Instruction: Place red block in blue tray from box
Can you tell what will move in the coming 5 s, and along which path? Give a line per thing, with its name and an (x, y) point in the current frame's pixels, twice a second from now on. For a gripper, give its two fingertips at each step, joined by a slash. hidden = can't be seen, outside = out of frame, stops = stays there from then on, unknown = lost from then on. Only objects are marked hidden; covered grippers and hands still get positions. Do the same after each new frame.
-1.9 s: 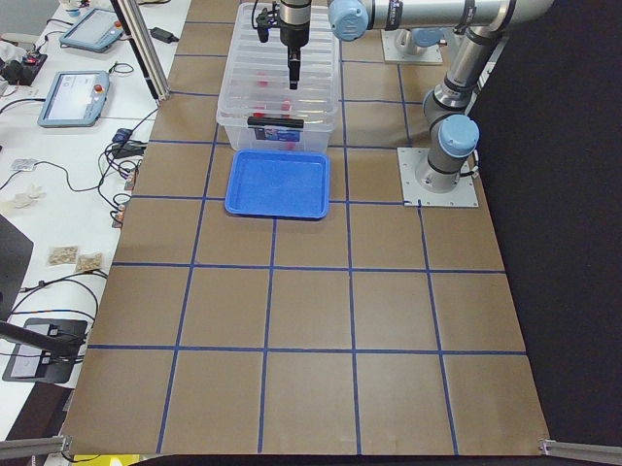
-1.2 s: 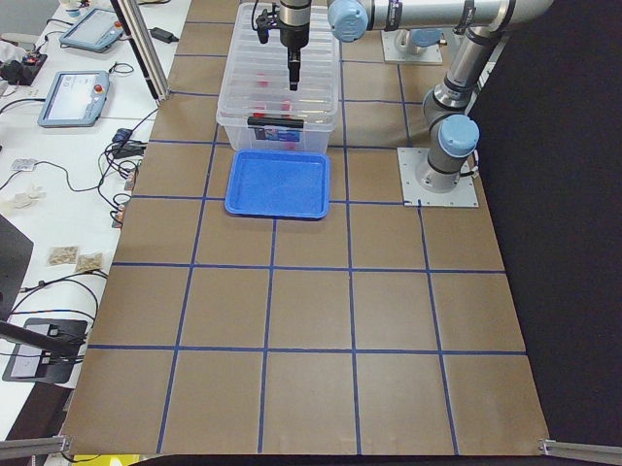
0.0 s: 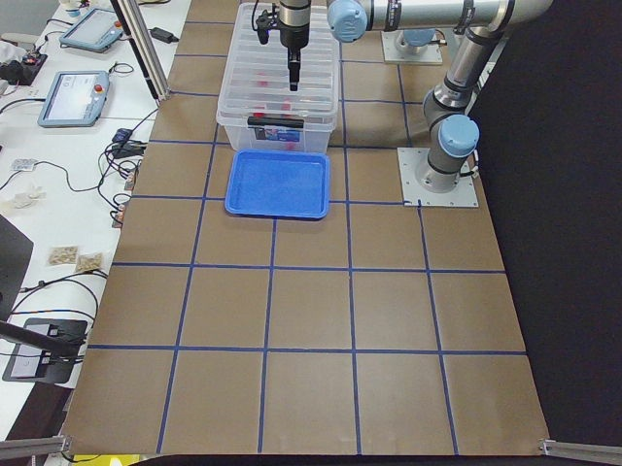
clear plastic box lid: (284, 55) (285, 48) (285, 41) (286, 35) (287, 29) (288, 23) (288, 20) stops
robot's left gripper: (294, 92)/(294, 73) (294, 92)/(294, 73) (295, 94)/(295, 75) (295, 94)/(295, 75) (295, 95)/(294, 76) (293, 97)/(293, 77) (290, 97)/(290, 78) (287, 101)/(290, 83) (290, 114)/(293, 96) (291, 123)/(293, 105) (293, 128)/(295, 110)
robot's right gripper: (295, 10)/outside (295, 9)/outside (295, 3)/outside outside outside outside outside outside outside outside outside

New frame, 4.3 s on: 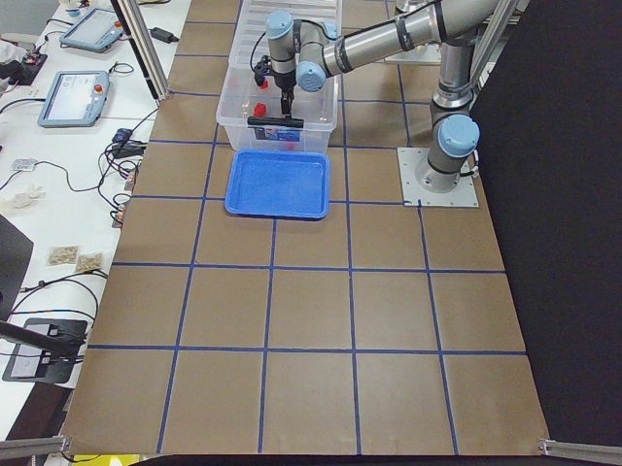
red block: hidden hidden hidden hidden hidden hidden (280, 87) (279, 123) (279, 162) (279, 179) (278, 187)
robot's left gripper: (290, 120)/(292, 102) (292, 126)/(294, 108) (293, 130)/(295, 113) (291, 132)/(292, 117) (291, 129)/(292, 123) (288, 118)/(288, 113) (284, 90)/(285, 84) (277, 114)/(277, 107) (282, 165)/(282, 158) (283, 186)/(284, 180) (280, 192)/(281, 185)

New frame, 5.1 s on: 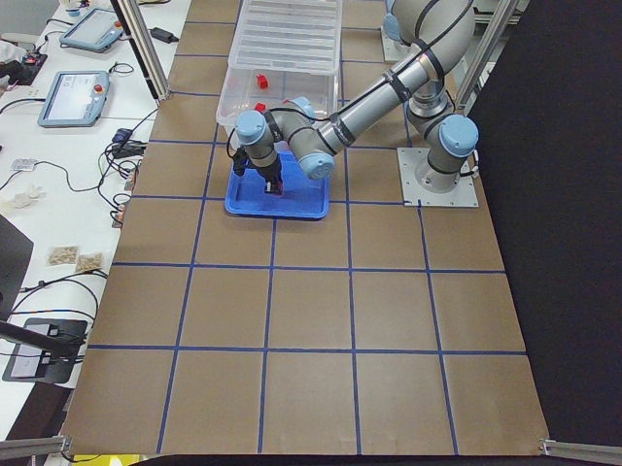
clear plastic box lid: (289, 18) (289, 18) (288, 20) (288, 24) (287, 28) (286, 35) (285, 42) (285, 50) (284, 53) stops
robot's left gripper: (280, 193)/(281, 186) (275, 198)/(278, 176) (269, 178)/(273, 154) (282, 129)/(284, 107) (291, 99)/(292, 77) (301, 91)/(305, 71) (305, 92)/(309, 72) stops
robot's right gripper: outside outside outside outside outside outside (293, 5)/outside (293, 9)/outside (293, 12)/outside outside outside

